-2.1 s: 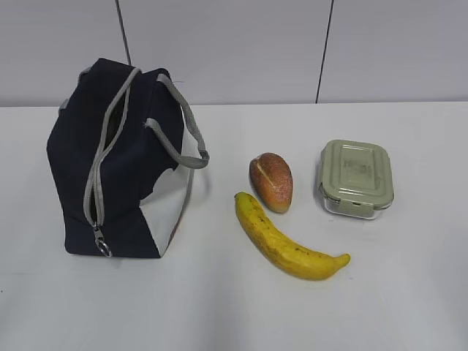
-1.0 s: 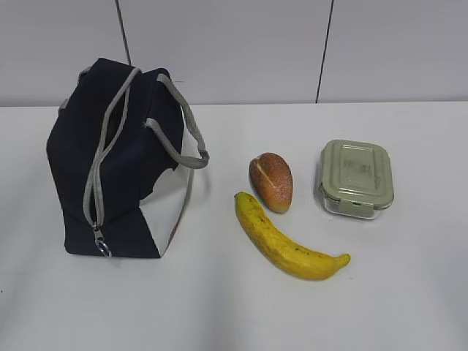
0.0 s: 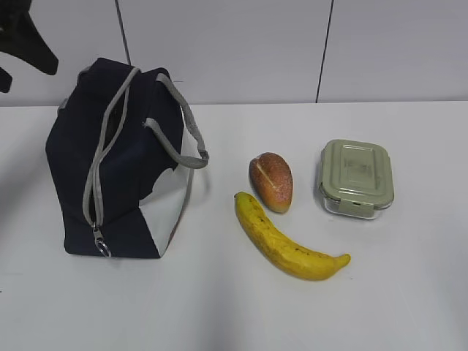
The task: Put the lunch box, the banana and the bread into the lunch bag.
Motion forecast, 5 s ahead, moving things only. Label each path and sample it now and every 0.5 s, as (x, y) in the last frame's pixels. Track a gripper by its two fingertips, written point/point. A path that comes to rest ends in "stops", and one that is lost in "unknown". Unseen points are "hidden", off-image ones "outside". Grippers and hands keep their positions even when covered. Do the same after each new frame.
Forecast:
robot's left gripper: (15, 83)/(50, 70) (60, 96)/(88, 83) (79, 96)/(82, 95) (89, 93)/(89, 93) (89, 94)/(89, 94) stops
robot's right gripper: outside outside outside outside outside outside outside (429, 155)/outside (398, 164)/(429, 174) (396, 172)/(417, 187) (382, 170)/(401, 186)

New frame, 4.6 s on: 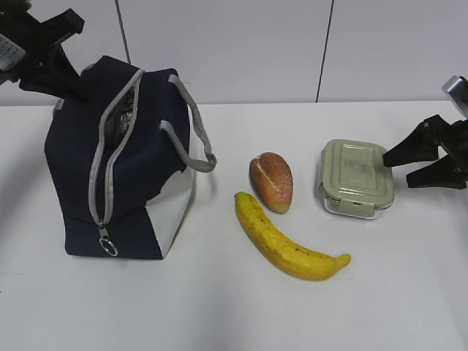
navy lunch bag: (126, 159) (126, 159) (126, 159) (126, 159) (129, 157) (133, 156) (138, 155) (143, 154) stops
green-lidded lunch box: (355, 179) (355, 179) (355, 177) (355, 175) (353, 163) (328, 136) (264, 86) (201, 49) (175, 97) (173, 125) (156, 151)
robot's left gripper: (89, 97)/(89, 97) (89, 97)/(89, 97) (89, 98)/(89, 98) (89, 97)/(89, 97) (94, 94)/(94, 94) (98, 91)/(98, 91) (106, 83)/(106, 83) (109, 82)/(109, 82) stops
robot's right gripper: (390, 168)/(411, 184) (378, 171)/(395, 188) (375, 175)/(384, 186) (374, 171)/(383, 182) (376, 164)/(386, 176) (365, 130)/(376, 144) (309, 52)/(321, 71) (222, 25)/(239, 48) (204, 83)/(223, 97) (184, 104)/(208, 109) (139, 133)/(164, 137)

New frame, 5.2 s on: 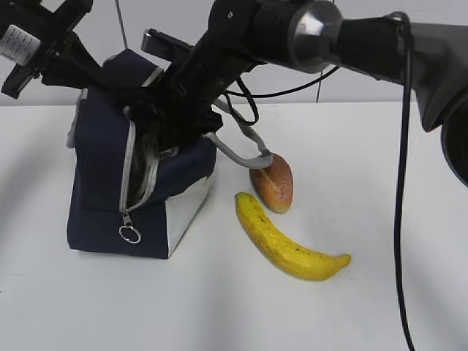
green-lidded lunch box: (152, 162) (153, 172) (152, 174) (152, 174) (152, 174) (151, 174) (151, 174) (151, 174) (151, 174) (151, 174) hidden
yellow banana: (285, 243) (285, 243) (285, 243) (285, 243) (286, 244) (286, 245) (287, 246) (305, 250) (324, 190) (247, 112) (163, 127)
robot's right gripper: (134, 137)/(163, 141) (153, 127)/(185, 125) (175, 62)/(209, 56) (252, 126)/(282, 109) (289, 228)/(313, 204) (272, 250)/(294, 226) (267, 266)/(286, 245) (286, 274)/(299, 258) (320, 231)/(337, 213) (224, 92)/(248, 87) (138, 92)/(163, 99)

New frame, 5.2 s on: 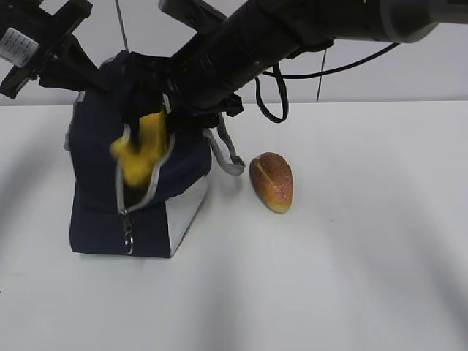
yellow banana: (143, 146) (138, 176) (137, 178) (137, 178) (137, 178) (137, 178) (137, 178) (137, 178) (137, 178) (137, 178) (143, 176)
brown bread roll: (271, 182) (271, 182) (271, 182) (270, 182) (269, 181) (267, 181) (264, 180) (263, 180) (265, 175) (282, 119) (232, 75)
robot's right gripper: (134, 113)/(167, 120) (140, 108)/(182, 108) (246, 112)/(280, 91) (277, 113)/(313, 105) (259, 176)/(291, 171) (259, 176)/(287, 172) (252, 174)/(286, 170) (253, 174)/(284, 169) (259, 176)/(282, 172) (283, 123)/(307, 116) (240, 49)/(269, 50)

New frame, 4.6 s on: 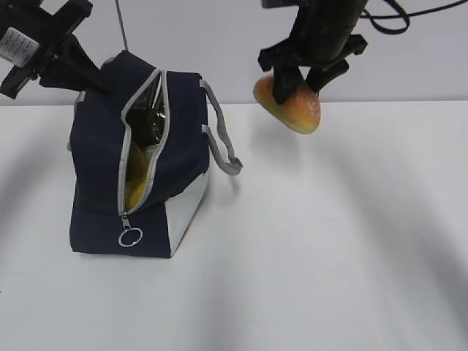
navy lunch bag: (142, 155) (147, 152) (148, 152) (148, 152) (148, 152) (148, 152) (148, 152) (149, 152) (157, 145) (205, 123) (209, 139)
green-lidded lunch box: (151, 174) (155, 173) (156, 173) (156, 173) (156, 173) (156, 173) (156, 173) (157, 172) (162, 167) hidden hidden
yellow banana: (137, 178) (145, 176) (148, 174) (151, 175) (152, 175) (152, 175) (152, 175) (152, 175) (156, 170) (207, 151) (208, 150)
brown bread roll: (287, 104) (211, 64) (178, 130) (175, 140) (177, 146) (182, 148) (183, 148) (186, 149) (186, 146) (219, 128) hidden
robot's left gripper: (111, 90)/(111, 90) (116, 84)/(116, 84) (117, 84)/(117, 84) (117, 84)/(117, 84) (117, 85)/(117, 85) (117, 85)/(117, 85) (117, 85)/(117, 85) (117, 85)/(117, 85) (122, 78)/(122, 78) (166, 68)/(166, 68) (176, 88)/(176, 88)
robot's right gripper: (285, 99)/(310, 92) (214, 51)/(243, 53) (179, 116)/(207, 116) (163, 94)/(205, 99) (183, 101)/(224, 98) (204, 85)/(233, 82) (220, 108)/(243, 104) (211, 132)/(229, 130) (226, 116)/(226, 116) (255, 78)/(255, 78) (255, 89)/(256, 88)

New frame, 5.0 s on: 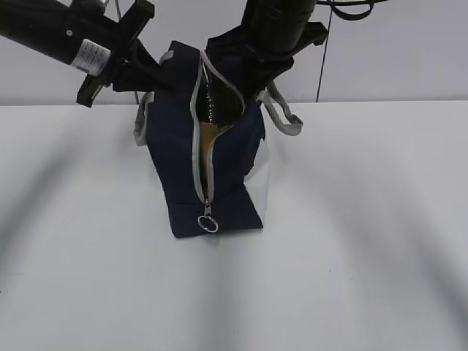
navy lunch bag: (209, 139) (221, 143) stops
robot's left gripper: (176, 88)/(176, 88) (164, 91)/(178, 74) (108, 56)/(127, 41) (94, 53)/(117, 41) (82, 55)/(106, 42) (80, 56)/(104, 44) (75, 59)/(99, 49) stops
robot's right gripper: (255, 89)/(256, 88) (239, 85)/(271, 76) (231, 34)/(270, 25) (282, 97)/(321, 80) (288, 149)/(322, 122) (285, 213)/(316, 186) (265, 238)/(293, 213) (244, 245)/(269, 218) (225, 223)/(251, 197) (220, 248)/(244, 221) (219, 240)/(239, 210)

